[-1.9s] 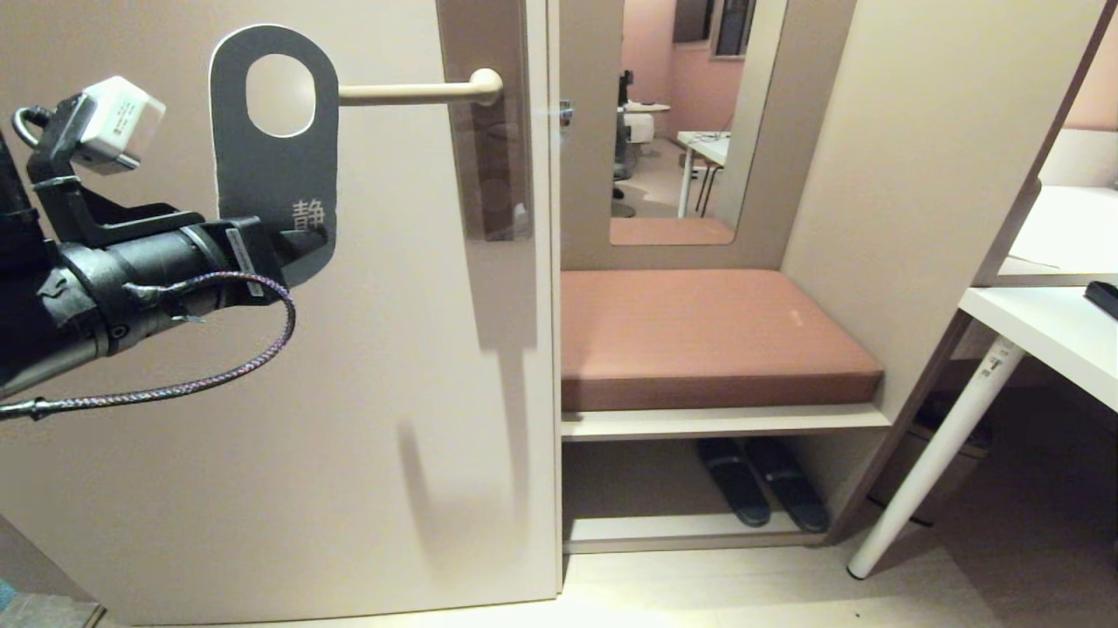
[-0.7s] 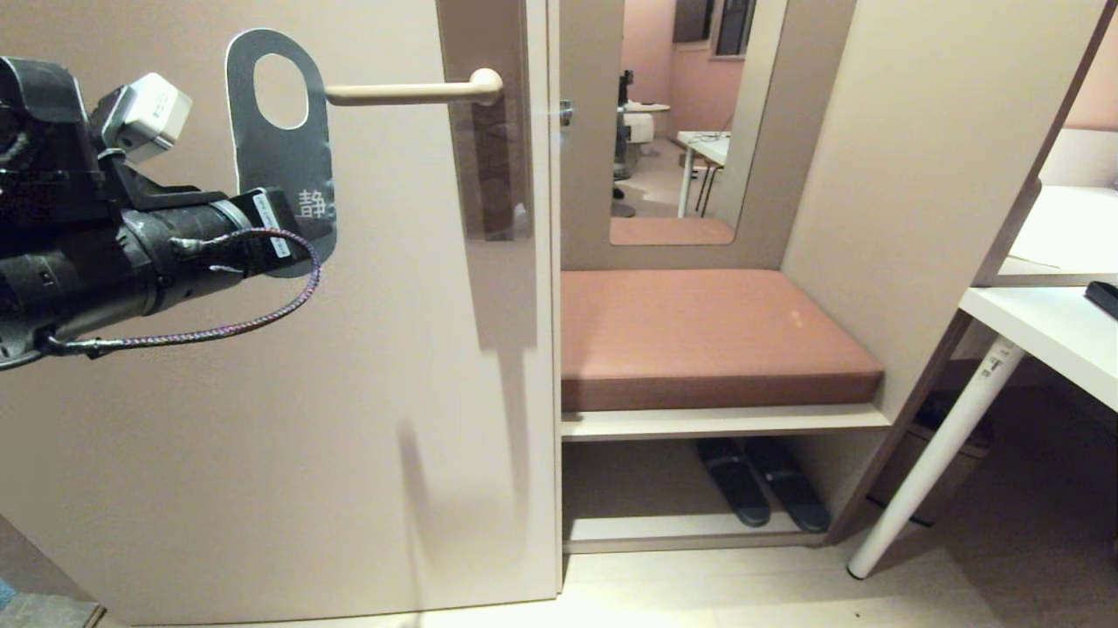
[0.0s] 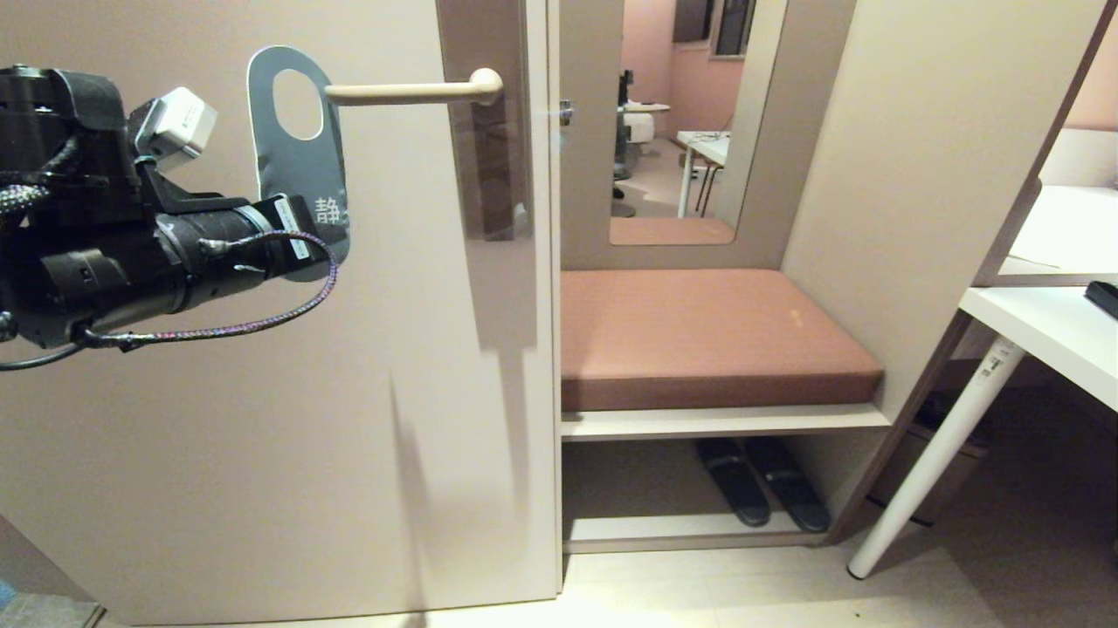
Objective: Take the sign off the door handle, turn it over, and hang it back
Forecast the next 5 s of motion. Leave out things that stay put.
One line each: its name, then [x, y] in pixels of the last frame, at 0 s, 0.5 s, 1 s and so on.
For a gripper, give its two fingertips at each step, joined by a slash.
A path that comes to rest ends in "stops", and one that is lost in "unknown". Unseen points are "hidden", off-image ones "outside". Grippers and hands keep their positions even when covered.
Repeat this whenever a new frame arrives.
grey and white door hanger sign: [299, 166] [312, 158] [325, 158] [345, 162] [369, 167] [389, 161] [400, 164] [418, 157] [425, 155] stops
robot's left gripper: [326, 238]/[339, 234] [336, 228]/[348, 224] [348, 230]/[360, 227] [363, 232]/[375, 228] [382, 236]/[394, 233] [396, 229]/[409, 225] [404, 228]/[417, 225] [419, 222]/[432, 219] [428, 221]/[440, 218] stops

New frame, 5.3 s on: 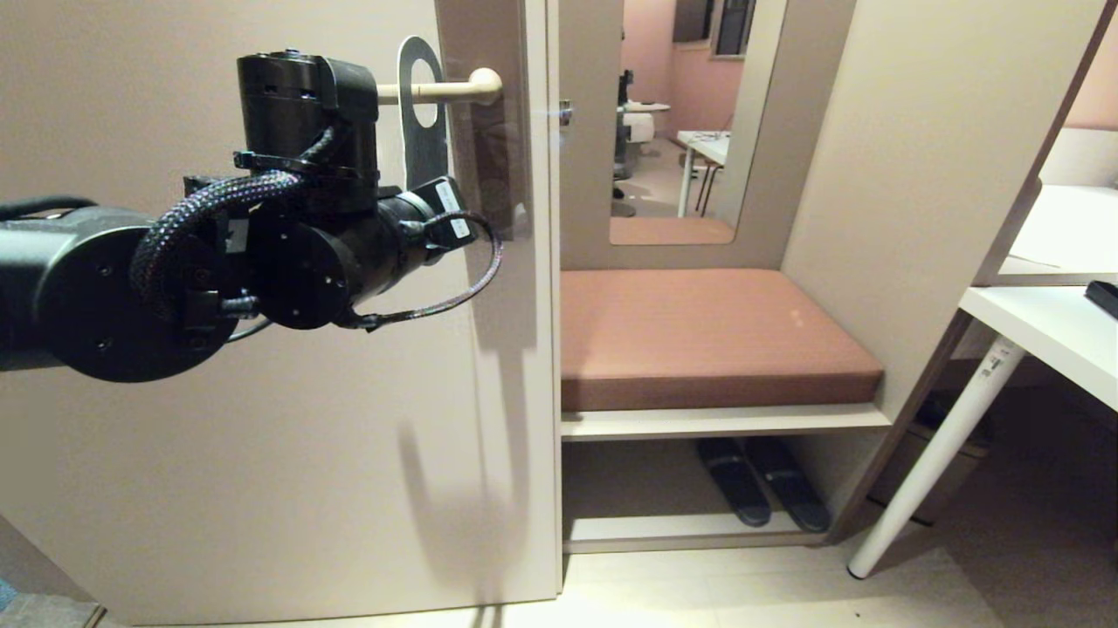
grey and white door hanger sign: [426, 152] [441, 158] [452, 164] stops
robot's left gripper: [432, 222]/[445, 217] [444, 227]/[457, 222] [454, 234]/[467, 229] [456, 243]/[476, 236] [439, 257]/[504, 235] [411, 275]/[497, 248] [359, 280]/[457, 246] [331, 289]/[436, 253] [300, 309]/[411, 275] [288, 310]/[401, 277] [330, 289]/[364, 280]

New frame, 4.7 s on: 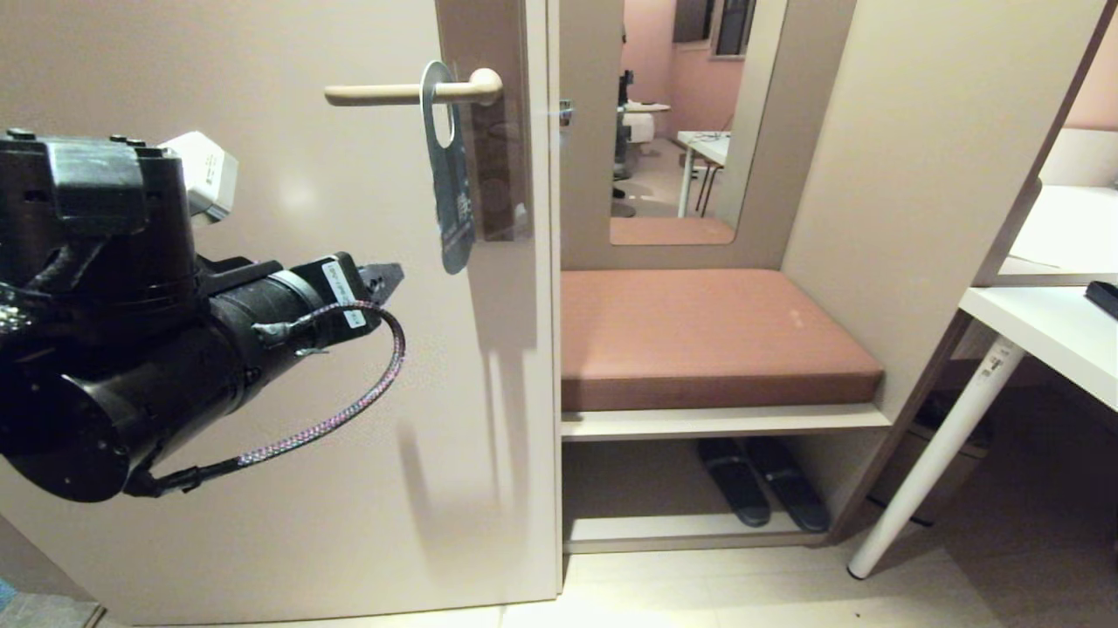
robot's left gripper: [301, 297]/[391, 270] [345, 285]/[348, 284] [372, 224]/[375, 224] [398, 205]/[400, 205] [429, 201]/[432, 201] [479, 189]/[481, 189] [503, 190]/[505, 190] [492, 213]/[494, 213] [420, 200]/[422, 200] [422, 176]/[424, 176] [448, 168]/[450, 167]

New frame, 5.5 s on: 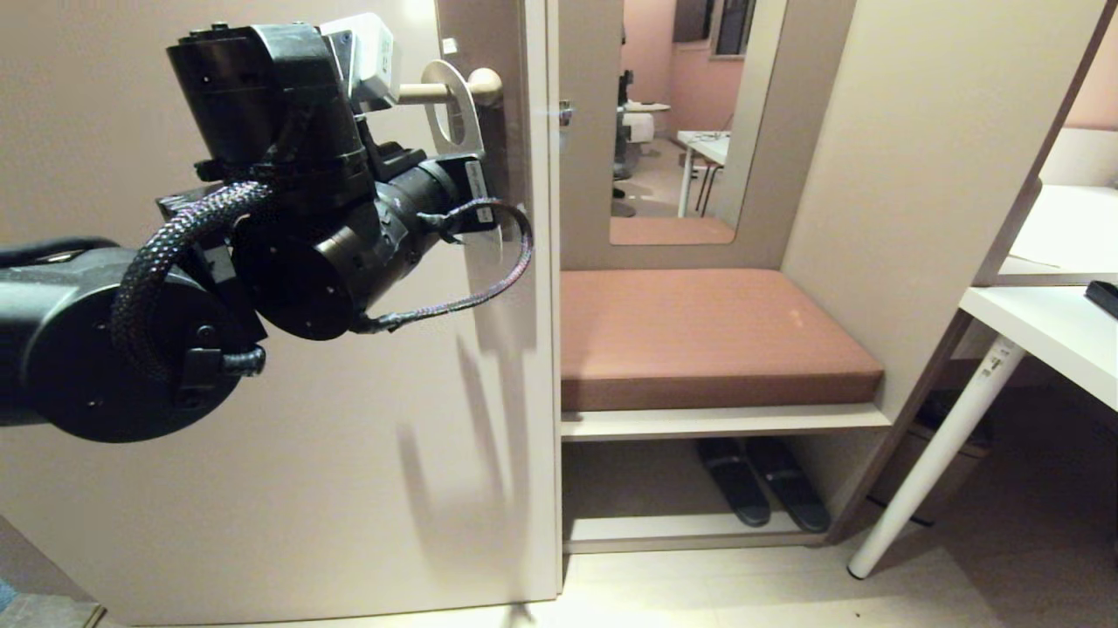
grey and white door hanger sign: [465, 164] [473, 165] [483, 165] stops
robot's left gripper: [462, 170]/[464, 170] [469, 167]/[471, 167] [479, 166]/[481, 166] [493, 162]/[495, 162] [498, 170]/[500, 170] [488, 160]/[490, 160] [409, 148]/[411, 148] [313, 159]/[315, 158] [258, 238]/[261, 238] [195, 338]/[197, 338] [134, 442]/[137, 441]

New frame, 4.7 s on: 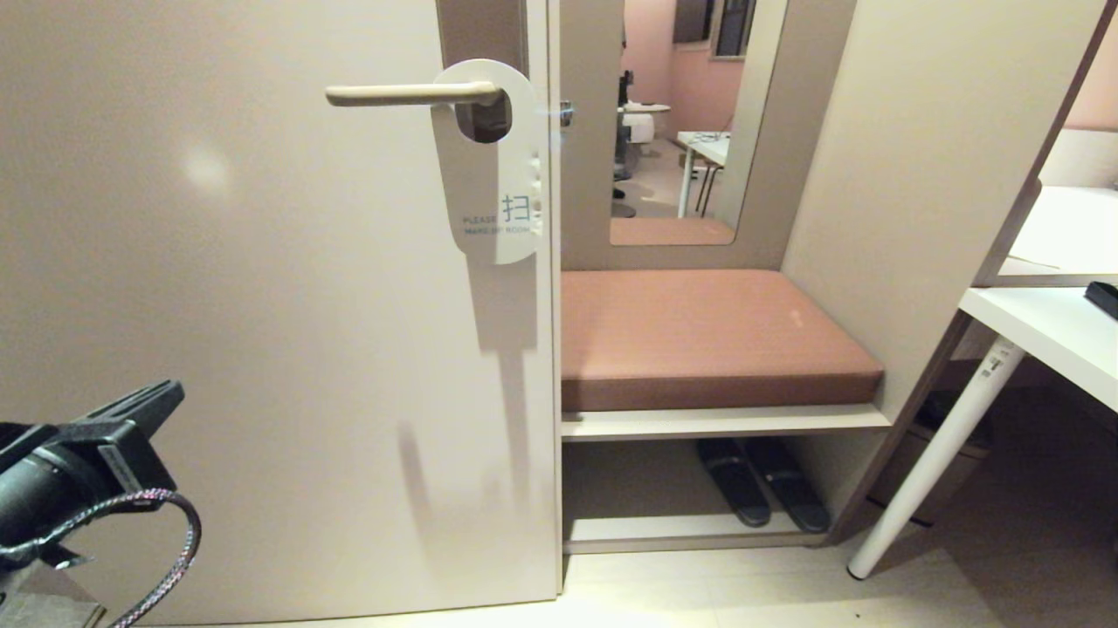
robot's left gripper: [169, 388]/[171, 388] [110, 489]/[113, 489] [54, 565]/[57, 565] outside outside outside stops

